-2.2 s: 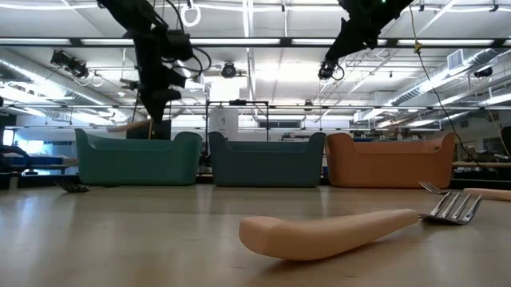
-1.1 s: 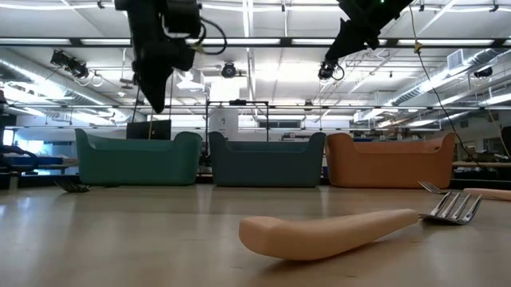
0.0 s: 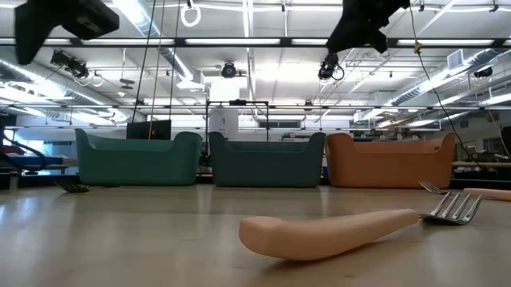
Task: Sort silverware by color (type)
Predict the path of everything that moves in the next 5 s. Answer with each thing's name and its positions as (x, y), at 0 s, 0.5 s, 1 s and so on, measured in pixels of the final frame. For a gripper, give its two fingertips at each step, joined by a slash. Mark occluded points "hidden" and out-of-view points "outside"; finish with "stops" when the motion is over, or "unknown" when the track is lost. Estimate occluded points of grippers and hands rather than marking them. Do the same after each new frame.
black fork: hidden hidden hidden hidden hidden hidden (230, 100) (275, 53) (286, 59) (297, 66) (313, 79)
robot's left gripper: (28, 63)/outside outside outside outside outside (100, 149)/(98, 149) (262, 96)/(262, 95) (283, 46)/(284, 45) (287, 35)/(287, 34) (287, 35)/(288, 34) (267, 60)/(270, 55)
robot's right gripper: (327, 47)/(330, 52) (328, 37)/(330, 43) (329, 33)/(332, 39) (330, 34)/(333, 41) (331, 37)/(334, 43) (331, 39)/(334, 44) (338, 28)/(337, 32) (299, 41)/(299, 44) (286, 19)/(288, 26) (285, 21)/(285, 22) (314, 68)/(314, 69)

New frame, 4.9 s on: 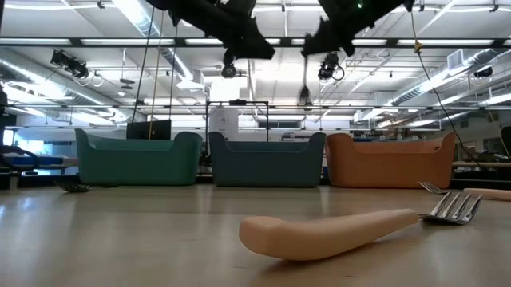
black fork: (305, 72) (347, 108) (351, 76) (398, 128) (388, 136) hidden hidden hidden hidden hidden hidden
robot's left gripper: (272, 56)/(275, 51) (245, 71)/(248, 66) (242, 75)/(245, 71) (202, 99)/(205, 95) (187, 103)/(190, 100) (161, 101)/(164, 97) (118, 84)/(124, 81) outside outside outside outside
robot's right gripper: (302, 52)/(302, 53) (337, 90)/(337, 90) (341, 59)/(341, 59) (377, 114)/(377, 114) (374, 118)/(374, 117) (375, 118)/(376, 116) (376, 118)/(378, 117) (376, 117)/(379, 116) (371, 112)/(374, 112) (373, 101)/(376, 104) (383, 91)/(385, 95)

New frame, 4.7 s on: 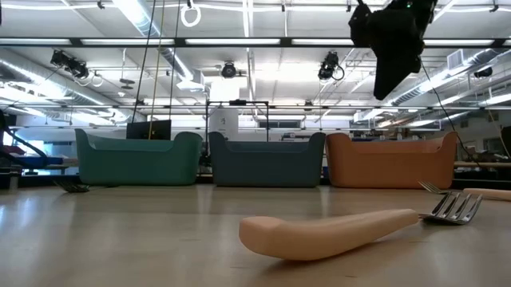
grey-handled utensil: hidden hidden hidden hidden hidden hidden (59, 43) (261, 65) (250, 89) hidden hidden
robot's left gripper: outside outside outside outside outside outside (90, 63)/(82, 56) (267, 64)/(270, 62) (250, 82)/(253, 81) (251, 118)/(255, 118) (246, 101)/(252, 100)
robot's right gripper: (377, 97)/(379, 100) (384, 90)/(386, 94) (384, 90)/(385, 93) (384, 90)/(385, 93) (383, 90)/(385, 93) (382, 90)/(384, 93) (376, 87)/(378, 91) (339, 81)/(343, 84) (311, 67)/(314, 68) (308, 64)/(311, 64) (319, 75)/(325, 77)

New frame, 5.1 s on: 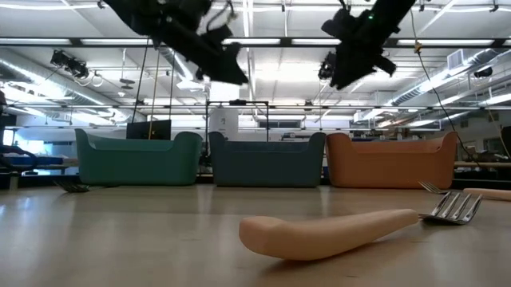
peach-handled fork: (477, 193) (477, 193) (478, 193) (478, 193) (478, 193) (478, 193) (477, 194) (476, 194) (473, 193) (447, 167) (384, 112)
robot's left gripper: (242, 84)/(248, 82) (224, 41)/(229, 37) (218, 55)/(222, 51) (219, 53)/(223, 49) (219, 53)/(223, 49) (222, 48)/(226, 44) (221, 49)/(225, 45) (221, 49)/(225, 45) (221, 50)/(225, 46) (218, 54)/(223, 49) (220, 62)/(227, 54)
robot's right gripper: (330, 85)/(336, 88) (424, 120)/(434, 123) (460, 164)/(474, 165) (471, 190)/(486, 190) (476, 193)/(490, 193) (478, 187)/(490, 186) (474, 194)/(486, 194) (464, 184)/(478, 185) (467, 199)/(480, 198) (466, 194)/(471, 194) (343, 90)/(345, 93)

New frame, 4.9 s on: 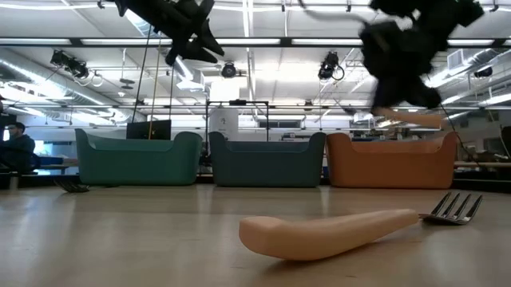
peach-handled fork: (398, 116) (328, 95) (270, 78) (262, 81) (250, 88) (208, 91) hidden hidden hidden hidden hidden
robot's left gripper: (217, 61)/(224, 54) (239, 57)/(245, 46) (250, 69)/(257, 58) (254, 73)/(260, 62) (262, 68)/(262, 67) (239, 74)/(240, 74) (166, 91)/(166, 91) (158, 116)/(160, 117) (148, 114)/(153, 112) (112, 140)/(123, 138) (93, 167)/(107, 166)
robot's right gripper: (375, 117)/(378, 120) (295, 61)/(297, 63) (263, 70)/(265, 72) (255, 71)/(257, 73) (253, 73)/(256, 76) (250, 67)/(257, 75) (251, 66)/(257, 74) (252, 66)/(257, 74) (252, 67)/(258, 75) (261, 79)/(266, 85) (269, 89)/(274, 94)

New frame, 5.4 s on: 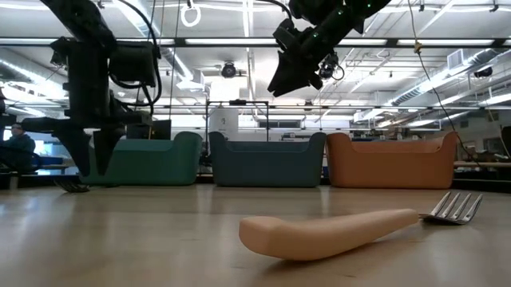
black fork: (83, 187) (98, 172) (114, 157) (157, 118) (241, 43) (250, 57) (254, 56) (272, 59) (334, 89) (391, 123) hidden
robot's left gripper: (88, 175)/(103, 174) (80, 194)/(95, 195) (90, 192)/(92, 192) (186, 111)/(187, 110) (244, 41)/(245, 40) (252, 56)/(253, 54) (253, 58)/(254, 57) (252, 58)/(256, 54) stops
robot's right gripper: (269, 89)/(274, 94) (269, 89)/(274, 94) (273, 89)/(278, 94) (279, 46)/(283, 55) (257, 23)/(261, 33) (254, 30)/(261, 40) (259, 37)/(259, 37) (268, 40)/(269, 41) (342, 70)/(342, 70) (367, 112)/(368, 111) (367, 108)/(369, 106)

